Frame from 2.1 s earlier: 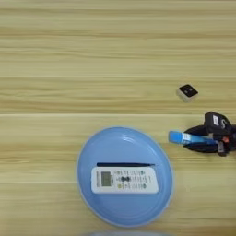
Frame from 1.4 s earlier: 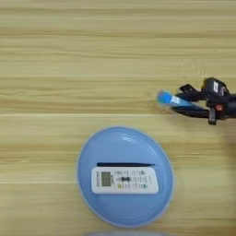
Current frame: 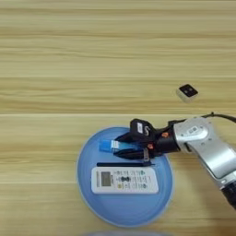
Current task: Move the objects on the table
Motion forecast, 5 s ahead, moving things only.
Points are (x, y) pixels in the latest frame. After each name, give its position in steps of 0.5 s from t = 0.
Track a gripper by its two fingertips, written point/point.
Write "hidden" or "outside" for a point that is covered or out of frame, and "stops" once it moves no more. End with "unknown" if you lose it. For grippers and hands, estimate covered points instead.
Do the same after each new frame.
small black and silver camera: (187, 93) (187, 93) (187, 93) (187, 93) (187, 93) (187, 93) (187, 93) (187, 93) (185, 93) (185, 92) (171, 93)
black robot gripper: (114, 140)/(113, 154) (112, 128)/(111, 152) (140, 108)/(132, 130) (167, 89)/(152, 108) (194, 69)/(172, 86) (195, 78)/(173, 93) (195, 85)/(174, 98) (194, 89)/(175, 100) (190, 91)/(178, 98) (190, 91)/(178, 98) (176, 90)/(166, 100)

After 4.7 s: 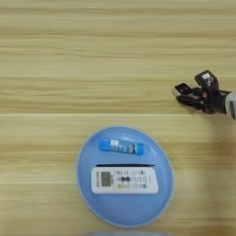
blue glue stick: (121, 147) (121, 147) (121, 147) (121, 147) (121, 147) (121, 147) (121, 147) (115, 162) (112, 153) (109, 146) (109, 146)
small black and silver camera: (182, 92) (164, 94) (150, 106) (143, 140) (141, 176) (143, 201) (144, 212) (136, 204) (135, 201) (134, 199) (134, 198)
white remote control: (125, 180) (125, 180) (125, 180) (125, 180) (125, 180) (125, 180) (125, 180) (120, 182) (115, 173) (111, 165) (111, 165)
black tweezers: (125, 166) (125, 166) (125, 166) (125, 166) (125, 166) (125, 166) (125, 166) (121, 169) hidden hidden hidden
black robot gripper: (187, 90)/(176, 97) (169, 89)/(159, 102) (154, 97)/(147, 118) (143, 126)/(144, 154) (136, 162)/(146, 191) (136, 186)/(150, 215) (136, 197)/(152, 228) (131, 190)/(142, 219) (128, 181)/(142, 215) (126, 169)/(140, 208) (121, 146)/(133, 187)

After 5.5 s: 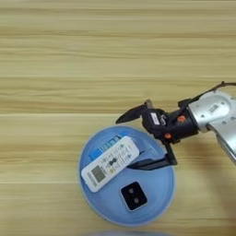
blue glue stick: (109, 147) (109, 147) (111, 148) (111, 152) (112, 153) (113, 154) (113, 151) (113, 149) stops
white remote control: (110, 164) (110, 164) (113, 167) (113, 164) (112, 159) (111, 151) (114, 120) (124, 102) (136, 101) (148, 100) (152, 100)
black robot gripper: (116, 123)/(126, 167) (118, 128)/(129, 172) (117, 134)/(128, 175) (118, 142)/(125, 172) (118, 147)/(120, 167) (118, 141)/(118, 157) (124, 111)/(122, 126) (134, 96)/(130, 109) (146, 97)/(141, 108) (157, 98)/(152, 108) (160, 99)/(155, 109)

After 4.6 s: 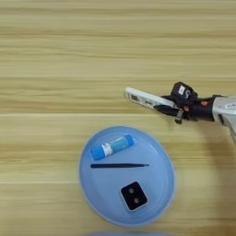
blue glue stick: (112, 147) (112, 147) (112, 147) (112, 147) (112, 147) (112, 147) (112, 147) (112, 147) (113, 148) (115, 150) (117, 152)
black tweezers: (119, 166) (119, 166) (119, 166) (119, 166) (119, 166) (119, 166) (119, 166) (119, 166) (119, 165) (118, 163) (117, 160)
black robot gripper: (159, 97)/(154, 107) (161, 99)/(155, 110) (158, 95)/(150, 112) (149, 81)/(141, 108) (135, 86)/(134, 123) (121, 106)/(132, 147) (117, 122)/(131, 162) (116, 130)/(128, 167) (116, 138)/(125, 169) (118, 142)/(123, 164) (119, 144)/(122, 160)

